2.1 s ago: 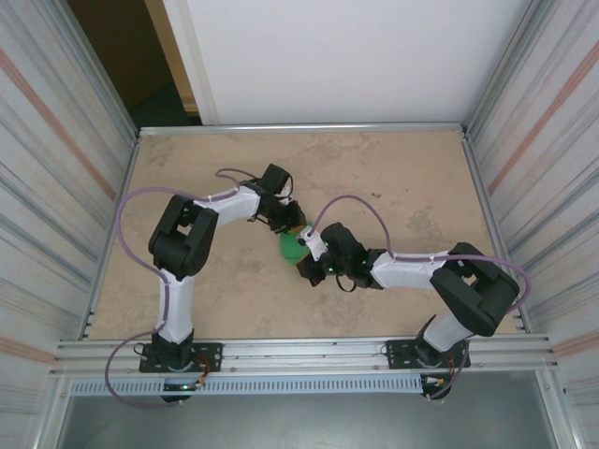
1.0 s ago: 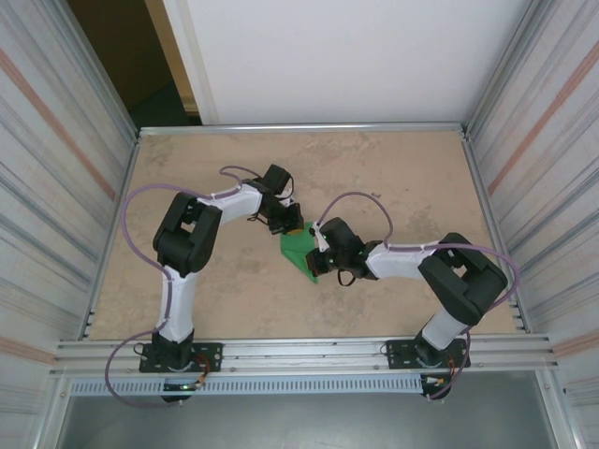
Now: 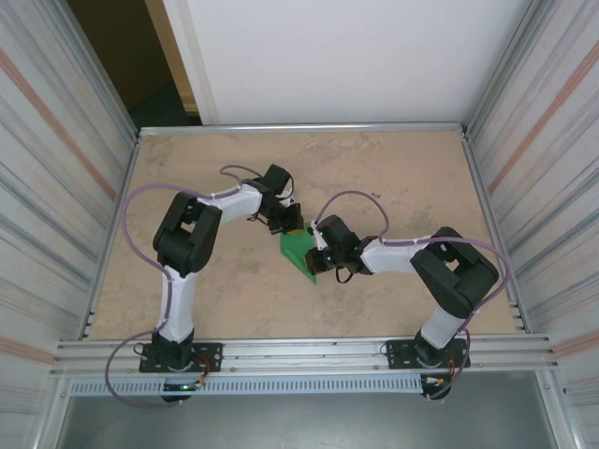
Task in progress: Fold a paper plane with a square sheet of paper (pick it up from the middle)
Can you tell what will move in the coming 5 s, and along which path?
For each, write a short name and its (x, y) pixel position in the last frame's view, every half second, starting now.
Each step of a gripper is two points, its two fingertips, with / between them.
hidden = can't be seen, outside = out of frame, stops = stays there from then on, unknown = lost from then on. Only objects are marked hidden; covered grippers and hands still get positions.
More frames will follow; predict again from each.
robot's left gripper: (301, 231)/(302, 231) (301, 231)/(302, 231) (301, 231)/(302, 231) (284, 219)/(289, 217) (288, 234)/(290, 233) (289, 234)/(290, 234) (289, 234)/(290, 234) (289, 234)/(291, 233) (281, 223)/(285, 221) (294, 256)/(296, 255) (296, 262)/(298, 261)

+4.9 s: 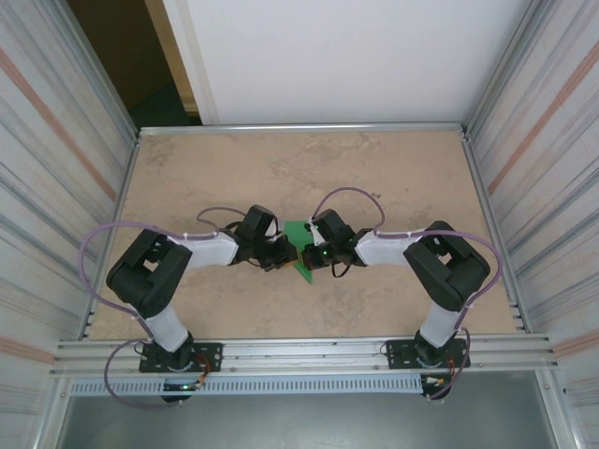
robot's left gripper: (297, 261)/(299, 260) (296, 263)/(298, 262) (291, 255)/(293, 254) (291, 231)/(293, 230) stops

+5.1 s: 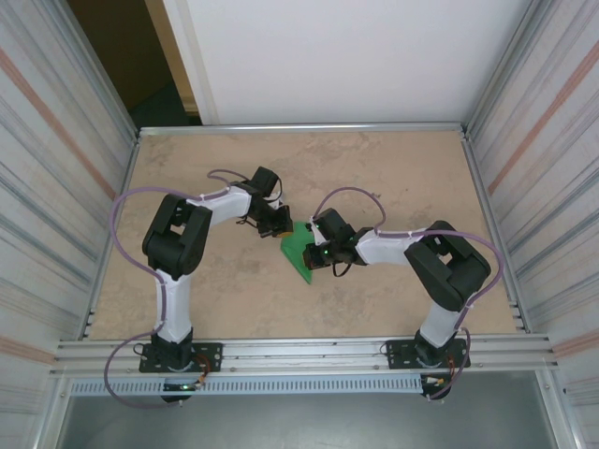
green paper sheet: (299, 246) (299, 246) (299, 246) (298, 246) (298, 246) (298, 246) (298, 246) (298, 246) (302, 244) (306, 241) (311, 239)
robot's left gripper: (291, 234)/(292, 234) (291, 234)/(292, 234) (291, 234)/(292, 234) (291, 234)/(292, 233) (291, 234)/(292, 233) (285, 231)/(288, 230) (295, 260)/(296, 260) (295, 263)/(296, 263) (296, 262)/(296, 262) (307, 257)/(307, 256) (307, 256)/(308, 256)
robot's right gripper: (306, 259)/(306, 259) (305, 259)/(305, 259) (305, 258)/(305, 258) (304, 259)/(304, 259) (303, 260)/(303, 260) (304, 260)/(304, 260) (303, 259)/(303, 259) (304, 259)/(304, 259) (309, 244)/(320, 244) (313, 252)/(317, 252) (313, 262)/(313, 262)

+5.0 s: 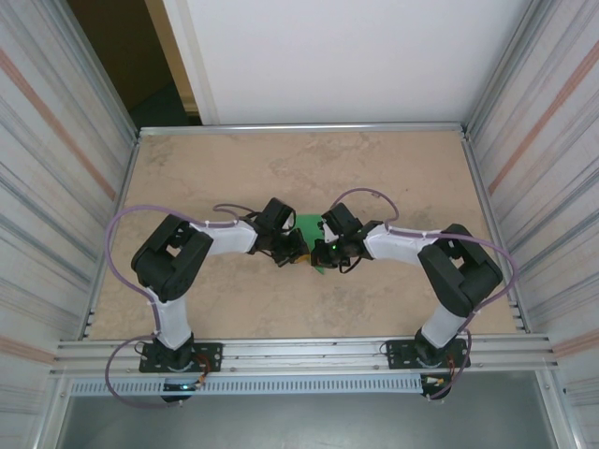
robot's left gripper: (307, 256)/(308, 256) (307, 257)/(308, 256) (307, 256)/(308, 256) (307, 257)/(308, 256) (308, 256)/(308, 256) (307, 255)/(308, 254) (302, 245)/(305, 244) (286, 228)/(289, 227) (301, 236)/(303, 235) (308, 247)/(309, 247) (309, 249)/(310, 249)
robot's right gripper: (313, 262)/(313, 262) (313, 263)/(313, 263) (314, 268)/(315, 268) (328, 277)/(328, 277) (314, 261)/(314, 261) (316, 264)/(316, 264) (316, 264)/(316, 264) (316, 264)/(316, 264) (325, 262)/(325, 262) (314, 257)/(314, 257) (316, 258)/(316, 258)

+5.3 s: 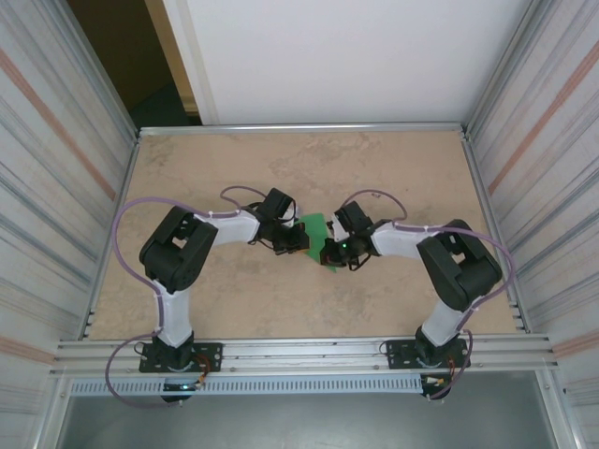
robot's left gripper: (308, 248)/(308, 248) (306, 244)/(310, 243) (286, 251)/(295, 244) (289, 252)/(298, 245) (295, 247)/(303, 240) (294, 247)/(301, 241) (294, 248)/(301, 242) (295, 248)/(300, 243) (298, 245)/(303, 241) (299, 240)/(301, 238) (300, 237)/(300, 236)
robot's right gripper: (321, 262)/(321, 262) (335, 258)/(340, 259) (317, 244)/(321, 244) (321, 246)/(325, 247) (322, 246)/(325, 247) (322, 246)/(325, 247) (321, 246)/(324, 247) (321, 245)/(324, 246) (320, 245)/(323, 246) (321, 245)/(323, 245) (322, 237)/(332, 238)

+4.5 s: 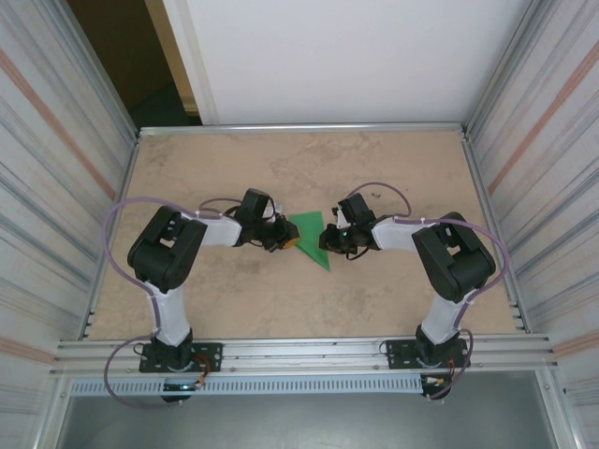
green paper sheet: (310, 237) (309, 236) (298, 229) (297, 230) (296, 231) (293, 232) stops
robot's left gripper: (299, 240)/(301, 238) (300, 236)/(300, 236) (296, 224)/(296, 224) (295, 228)/(295, 228) (295, 228)/(295, 228) (272, 218)/(280, 209) (279, 240)/(283, 236) (288, 240)/(291, 238) stops
robot's right gripper: (321, 245)/(323, 245) (323, 236)/(332, 238) (313, 246)/(323, 241) (309, 251)/(317, 247) (311, 249)/(315, 247) (309, 250)/(311, 249) (307, 253)/(310, 252) (307, 248)/(311, 246) (306, 251)/(307, 250) stops

